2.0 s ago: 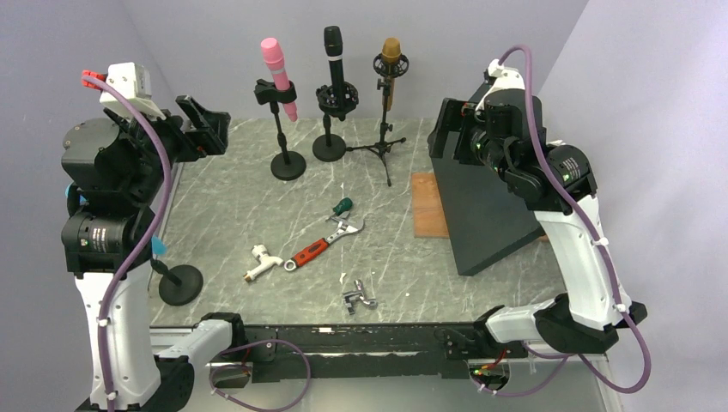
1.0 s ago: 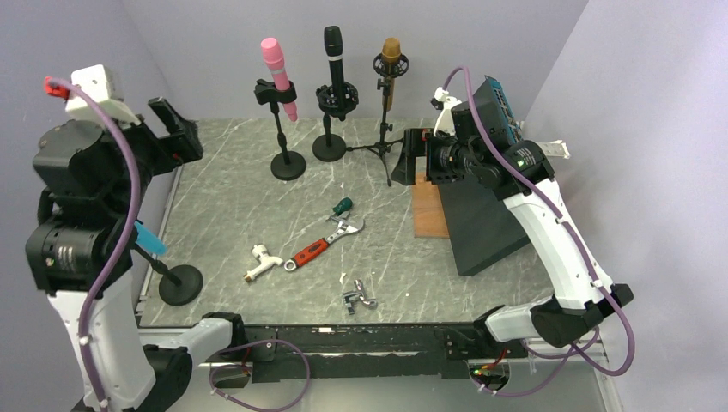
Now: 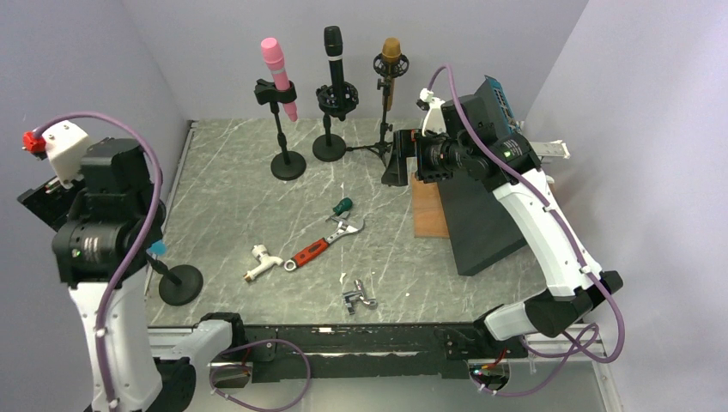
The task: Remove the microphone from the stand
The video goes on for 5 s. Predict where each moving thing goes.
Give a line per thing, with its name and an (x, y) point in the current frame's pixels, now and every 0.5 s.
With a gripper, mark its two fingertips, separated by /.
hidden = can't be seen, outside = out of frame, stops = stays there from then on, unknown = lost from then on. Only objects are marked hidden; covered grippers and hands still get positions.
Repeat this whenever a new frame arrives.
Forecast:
blue microphone: (116, 219) (116, 219) (117, 221) (128, 206) (169, 173) (216, 166) (268, 196) (279, 220) (279, 225) stops
black round-base stand with spring clip: (162, 269) (162, 269) (164, 269) (169, 259) (208, 223) (255, 216) (300, 250) (306, 270) stops
robot's left gripper: (62, 216)/(109, 181) (80, 221)/(107, 195) (90, 217)/(107, 199) (94, 199)/(115, 184) (135, 152)/(159, 146) (218, 139)/(238, 146) (279, 174)/(290, 187) (288, 195)/(296, 209) (288, 201)/(296, 216) (289, 208)/(296, 224) (290, 209)/(296, 225)
robot's right gripper: (384, 179)/(415, 175) (382, 178)/(413, 174) (381, 175)/(412, 171) (381, 175)/(412, 171) (379, 175)/(410, 171) (374, 178)/(403, 174) (349, 194)/(368, 183) (323, 229)/(331, 208) (310, 242)/(310, 210) (301, 249)/(294, 215) (297, 245)/(291, 220)

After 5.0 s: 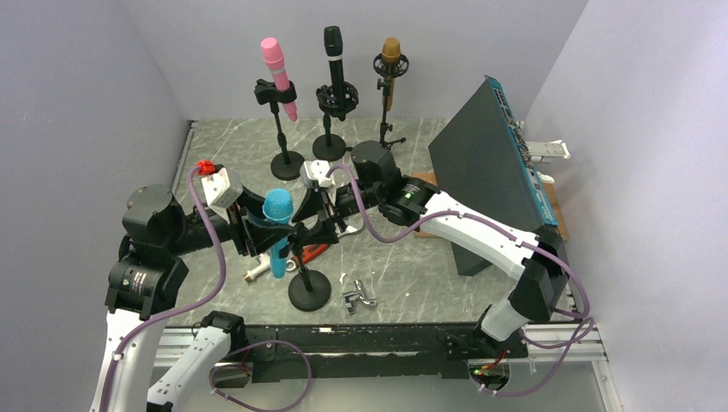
blue microphone: (278, 231) (273, 222) (227, 186) (175, 175) (176, 176) (189, 187) (198, 189) (213, 176) (230, 176) (250, 201) (258, 204)
black round-base stand with spring clip: (306, 272) (304, 273) (299, 273) (299, 274) (297, 275) stops
robot's left gripper: (289, 209)/(296, 225) (287, 205)/(294, 221) (238, 164)/(254, 182) (163, 159)/(186, 157) (160, 151)/(184, 148) (177, 164)/(199, 161) (183, 164)/(204, 161) (199, 157)/(219, 151) (205, 162)/(216, 148) (230, 199)/(235, 186) (243, 209)/(246, 196)
robot's right gripper: (297, 243)/(292, 223) (296, 238)/(293, 230) (295, 238)/(293, 227) (292, 243)/(290, 231) (291, 250)/(289, 237) (285, 254)/(284, 240) (291, 262)/(290, 248) (310, 266)/(313, 228) (359, 246)/(377, 206) (397, 214)/(429, 182) (409, 180)/(442, 157)

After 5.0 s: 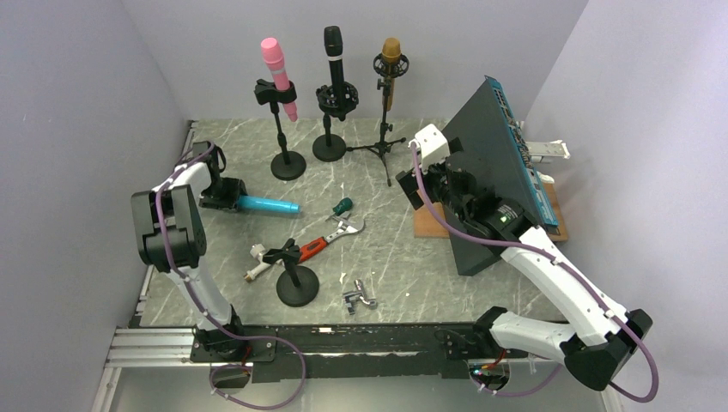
robot's left gripper: (242, 210)/(245, 198) (242, 212)/(248, 186) (228, 188)/(241, 159) (246, 115)/(270, 116) (253, 106)/(270, 126) (244, 85)/(259, 108) (249, 77)/(260, 100) (269, 78)/(277, 102) (272, 95)/(276, 108) (271, 83)/(280, 105) (274, 84)/(279, 97)
robot's right gripper: (409, 181)/(442, 158) (405, 174)/(438, 150) (397, 192)/(426, 166) (392, 188)/(421, 163) (360, 170)/(386, 147) (324, 122)/(351, 103) (304, 105)/(331, 88) (285, 103)/(311, 85) (281, 95)/(307, 76) (270, 98)/(294, 77) (268, 90)/(293, 70)

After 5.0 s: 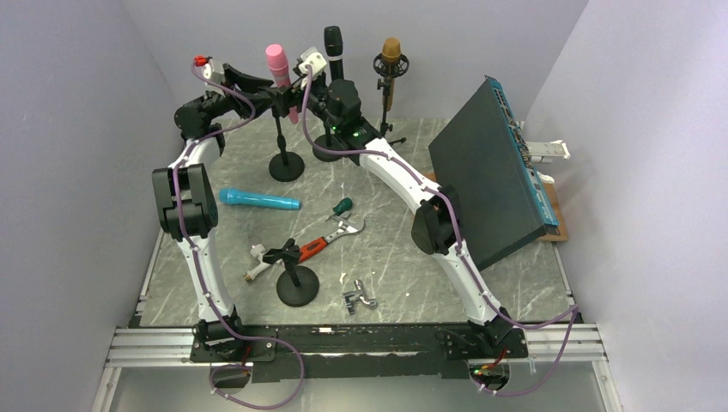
pink microphone: (283, 82) (290, 86) (290, 88) (290, 86) (291, 86) (291, 86) (292, 88) (295, 72) (317, 33) (361, 42) (402, 128)
robot's right gripper: (268, 90)/(293, 71) (270, 81)/(293, 64) (272, 78)/(284, 70) (274, 78)/(286, 70) (275, 78)/(286, 69) (275, 78)/(286, 70) (275, 79)/(286, 71) (277, 61)/(290, 53) (293, 24)/(308, 18) (340, 15)/(357, 6) (396, 143)/(409, 137)

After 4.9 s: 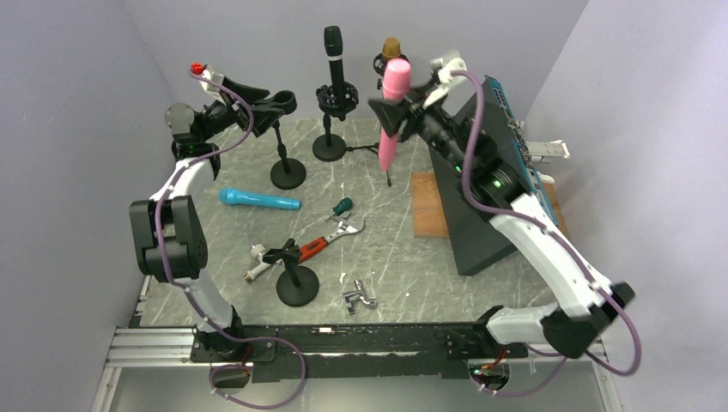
pink microphone: (391, 114) (434, 171) (450, 174) (453, 165) (450, 165) (446, 168) (439, 172) (426, 179) (412, 189) (413, 194) (375, 173)
robot's left gripper: (269, 93)/(283, 111) (242, 89)/(265, 89) (247, 99)/(262, 82) (253, 102)/(266, 85) (256, 106)/(264, 98) (260, 130)/(270, 122) (246, 116)/(266, 103) (295, 123)/(319, 122) (387, 201)/(407, 209) (413, 208)/(421, 212) (405, 205)/(413, 206)
robot's right gripper: (371, 98)/(385, 90) (419, 176)/(432, 170) (433, 154)/(449, 148) (433, 149)/(448, 140) (428, 151)/(443, 142) (429, 152)/(444, 142) (420, 158)/(434, 148) (407, 166)/(420, 159) (392, 170)/(404, 168) (390, 175)/(400, 175) (397, 175)/(424, 175)

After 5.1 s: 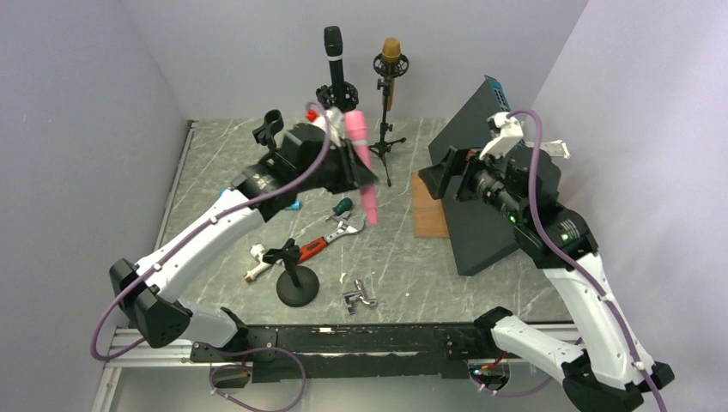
pink microphone: (363, 166) (280, 156) (250, 199) (250, 218) (253, 231) stops
robot's left gripper: (366, 180)/(375, 178) (259, 178)/(263, 168) (253, 213)/(256, 203) (261, 226)/(264, 215) (260, 227)/(266, 201) (249, 178)/(265, 154) (292, 85)/(311, 86) (303, 42)/(326, 46) (323, 54)/(342, 56) (332, 54)/(346, 55) (337, 43)/(346, 44)
robot's right gripper: (422, 171)/(455, 167) (439, 180)/(477, 175) (440, 180)/(478, 178) (441, 182)/(479, 182) (441, 181)/(479, 180) (425, 188)/(460, 183) (437, 193)/(473, 188) (454, 183)/(493, 183) (458, 163)/(501, 163) (458, 162)/(502, 159) (465, 167)/(509, 163)

